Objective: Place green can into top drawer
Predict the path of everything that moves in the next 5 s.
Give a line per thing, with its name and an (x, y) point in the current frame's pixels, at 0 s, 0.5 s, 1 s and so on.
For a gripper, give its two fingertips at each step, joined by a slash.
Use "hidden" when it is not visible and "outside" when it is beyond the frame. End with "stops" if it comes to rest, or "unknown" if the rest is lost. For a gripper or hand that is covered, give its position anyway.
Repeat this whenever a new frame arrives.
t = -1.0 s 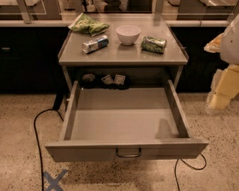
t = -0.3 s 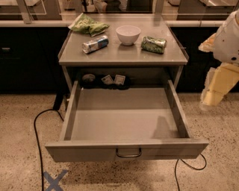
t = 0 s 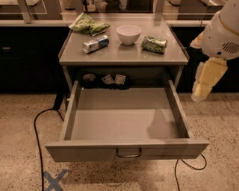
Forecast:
robot gripper with yellow fingers: (197, 98)/(191, 45) (191, 83)/(190, 38) (188, 70)/(194, 32) (187, 69)/(194, 30) (184, 63)/(195, 26) (176, 56)/(189, 22) (164, 52)/(176, 20) (160, 54)/(173, 23) (154, 57)/(165, 29) (149, 61)/(161, 34) (148, 62)/(160, 36)

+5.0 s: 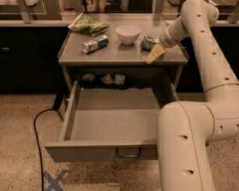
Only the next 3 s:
green can: (153, 45) (150, 45) (145, 45) (145, 45) (147, 46) (148, 41) (150, 29)
robot gripper with yellow fingers: (148, 62)/(160, 36) (148, 61)/(157, 40) (148, 61)/(154, 44) (148, 61)/(155, 44) (148, 61)/(155, 45) (147, 59)/(154, 45) (146, 53)/(150, 43)

